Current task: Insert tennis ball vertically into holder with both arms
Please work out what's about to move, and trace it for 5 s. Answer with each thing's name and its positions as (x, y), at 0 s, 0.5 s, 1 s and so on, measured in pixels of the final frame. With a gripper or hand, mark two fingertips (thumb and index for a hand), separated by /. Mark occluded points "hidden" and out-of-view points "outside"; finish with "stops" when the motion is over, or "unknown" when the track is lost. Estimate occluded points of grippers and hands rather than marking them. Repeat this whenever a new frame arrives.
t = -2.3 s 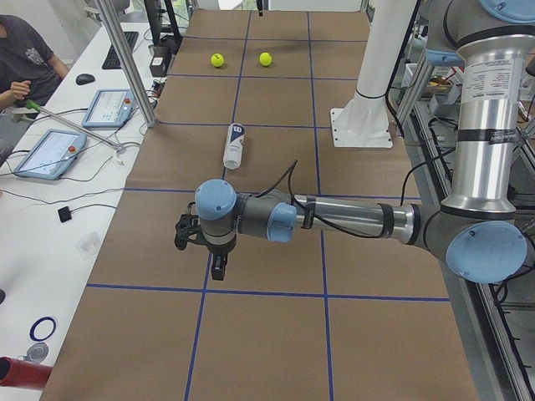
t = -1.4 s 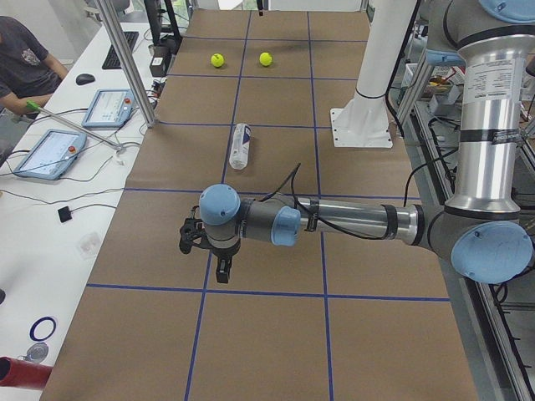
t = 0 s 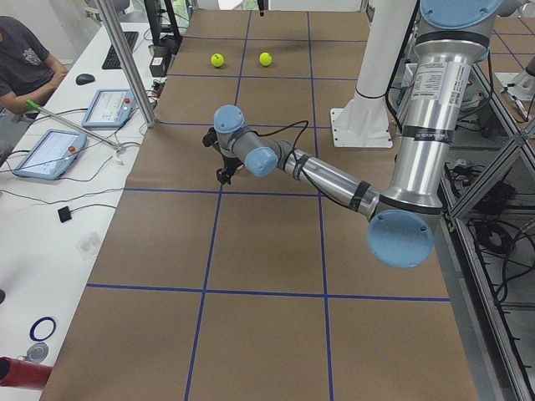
hand (person's right) on the left: (35, 101)/(39, 106) (54, 89)/(60, 93) (73, 78)/(80, 80) (78, 73)/(87, 76) stops
robot's left gripper: (230, 182)/(246, 168) (238, 145)/(259, 140) (236, 118)/(256, 116) (243, 112)/(262, 113) (242, 114)/(260, 118) (239, 117)/(257, 122) (235, 118)/(253, 124) (232, 123)/(249, 129) (231, 126)/(249, 131) (231, 128)/(249, 134) (231, 130)/(248, 136)

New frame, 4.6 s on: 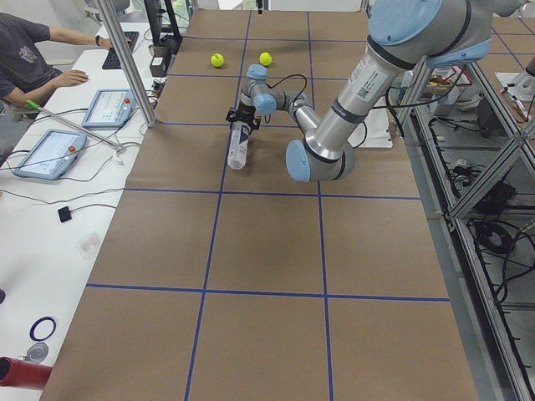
clear tennis ball can: (238, 146) (238, 146) (238, 146) (236, 140) (234, 126) (234, 112) (241, 100) (251, 97) (262, 96) (264, 98) (266, 99)
robot's left gripper: (231, 129)/(249, 134) (231, 130)/(248, 136) (230, 131)/(247, 137) (230, 132)/(244, 137) (223, 114)/(238, 119) (221, 91)/(236, 93) (225, 78)/(240, 74) (239, 71)/(254, 66) (249, 77)/(263, 73) (254, 82)/(268, 79) (257, 83)/(272, 79)

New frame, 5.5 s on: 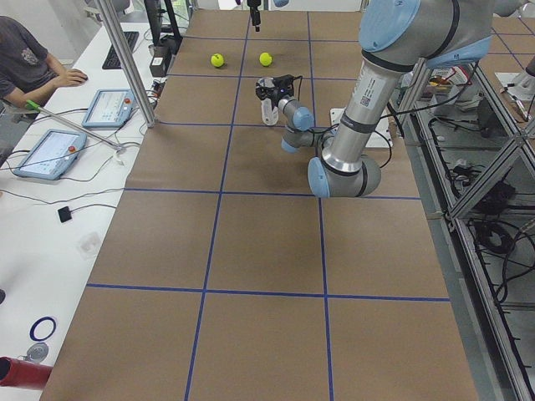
yellow tennis ball: (265, 59) (265, 59) (265, 59) (265, 59) (264, 59) (261, 60) (257, 60) (255, 60) (257, 62) (260, 66) (264, 72)
robot's right gripper: (258, 32)/(255, 26) (262, 47)/(260, 40) (265, 59)/(262, 52) (268, 63)/(265, 55) (267, 64)/(265, 58) (263, 64)/(261, 59) (259, 64)/(258, 60) (254, 64)/(255, 61) (256, 65)/(259, 62) (261, 71)/(264, 70) (265, 78)/(268, 76)

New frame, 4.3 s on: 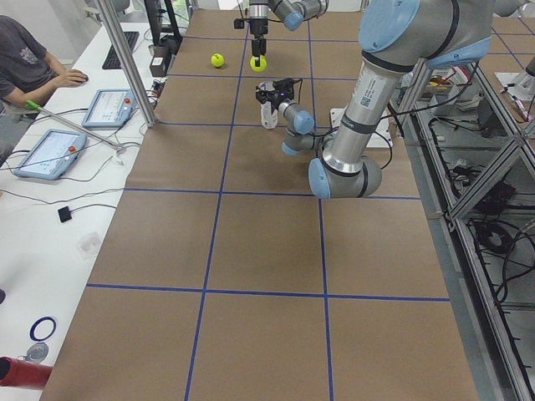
yellow tennis ball: (258, 63) (262, 69) (266, 74) (267, 80) (267, 86) (268, 100) (269, 113) (269, 120) stops
robot's right gripper: (258, 67)/(262, 65) (263, 75)/(266, 73) (266, 80)/(269, 77) (267, 81)/(270, 78) (266, 79)/(270, 76) (261, 76)/(266, 72) (237, 64)/(242, 59) (214, 55)/(219, 47) (210, 59)/(215, 49) (215, 66)/(219, 55) (215, 65)/(218, 58)

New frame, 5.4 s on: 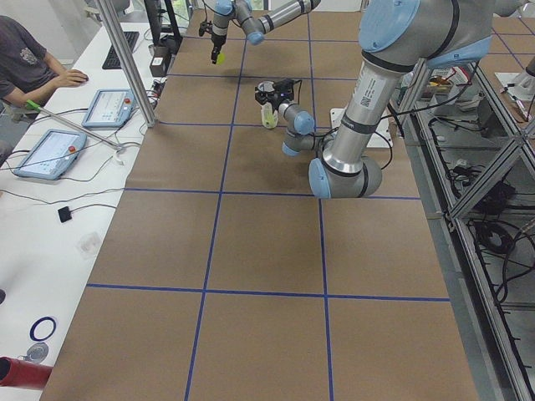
yellow tennis ball: (218, 58) (240, 64) (262, 71) (270, 75) (271, 76) (271, 76) (271, 77) (270, 91) (269, 109) stops
hand (person's right) on the left: (79, 73)/(88, 76) (79, 73)/(88, 76) (79, 73)/(88, 76) (30, 52)/(37, 49) (2, 41)/(7, 35) (1, 42)/(4, 35) stops
robot's left gripper: (256, 88)/(272, 83) (256, 88)/(272, 83) (256, 88)/(272, 83) (256, 88)/(272, 83) (256, 88)/(272, 83) (256, 88)/(272, 83) (256, 88)/(272, 83) (256, 89)/(272, 84) (256, 89)/(272, 84) (257, 87)/(274, 81) (262, 83)/(281, 76)
robot's right gripper: (215, 63)/(218, 56) (234, 61)/(239, 56) (258, 77)/(264, 74) (265, 83)/(271, 79) (265, 83)/(271, 79) (265, 83)/(271, 80) (265, 84)/(271, 80) (264, 84)/(270, 80) (263, 83)/(271, 78) (258, 78)/(267, 73) (251, 69)/(260, 63)

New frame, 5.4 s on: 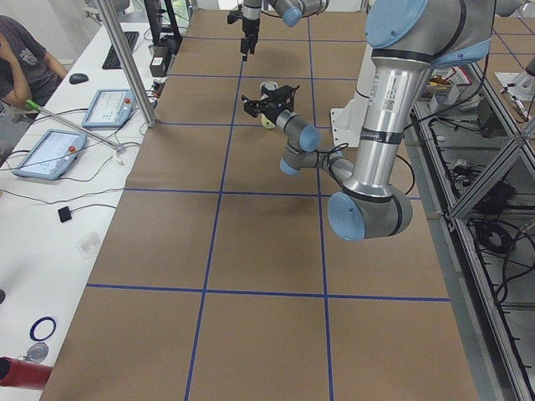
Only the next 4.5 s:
hand (person's right) on the left: (0, 43)/(0, 36) (0, 43)/(0, 36) (0, 43)/(0, 36) (0, 43)/(0, 36) (0, 43)/(0, 36) (2, 43)/(3, 37) (11, 41)/(19, 41) (23, 65)/(32, 69) (32, 103)/(38, 108) (32, 105)/(38, 110)
robot's left gripper: (243, 96)/(261, 88) (206, 118)/(221, 106) (190, 129)/(202, 119) (175, 150)/(187, 142) (166, 178)/(179, 168) (172, 207)/(181, 189) (197, 241)/(193, 215) (209, 264)/(208, 236) (211, 282)/(211, 252) (215, 298)/(220, 267)
robot's right gripper: (245, 61)/(252, 54) (235, 51)/(240, 42) (228, 42)/(232, 33) (224, 34)/(228, 26) (223, 30)/(226, 21) (227, 22)/(229, 13) (234, 14)/(235, 7) (239, 9)/(242, 2) (245, 10)/(246, 3) (246, 10)/(247, 3)

